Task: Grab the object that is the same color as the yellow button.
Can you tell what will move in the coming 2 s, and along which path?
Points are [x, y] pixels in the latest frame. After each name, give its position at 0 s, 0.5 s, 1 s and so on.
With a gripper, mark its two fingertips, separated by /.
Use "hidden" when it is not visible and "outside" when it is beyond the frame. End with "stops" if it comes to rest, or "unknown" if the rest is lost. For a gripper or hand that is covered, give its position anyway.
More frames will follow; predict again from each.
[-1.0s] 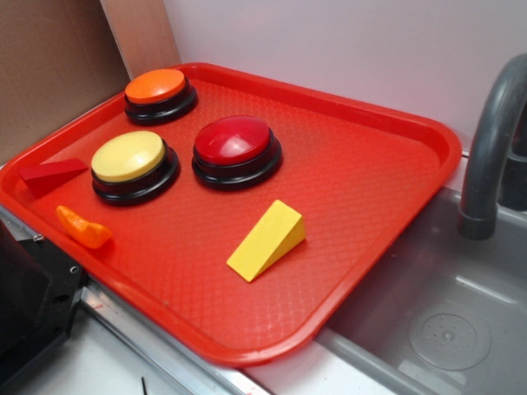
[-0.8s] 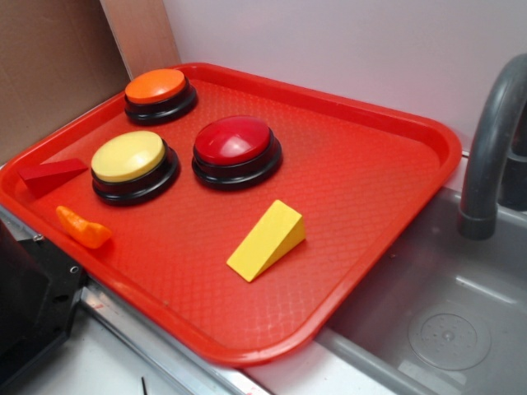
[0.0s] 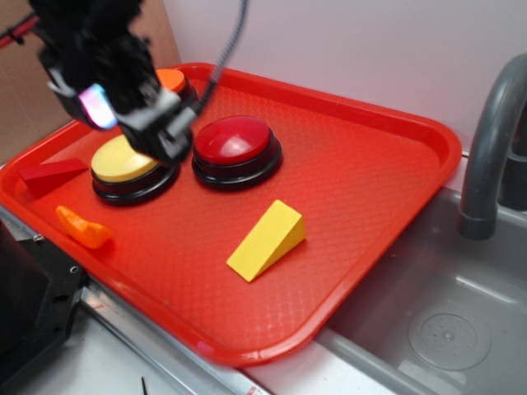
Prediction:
yellow wedge block: [268, 240] [268, 240] [268, 240] [222, 186] [176, 131]
robot's right gripper: [114, 126]/[166, 150] [195, 171]/[245, 200] [252, 221]/[301, 257] [273, 240]/[310, 268] [213, 165]/[246, 185]

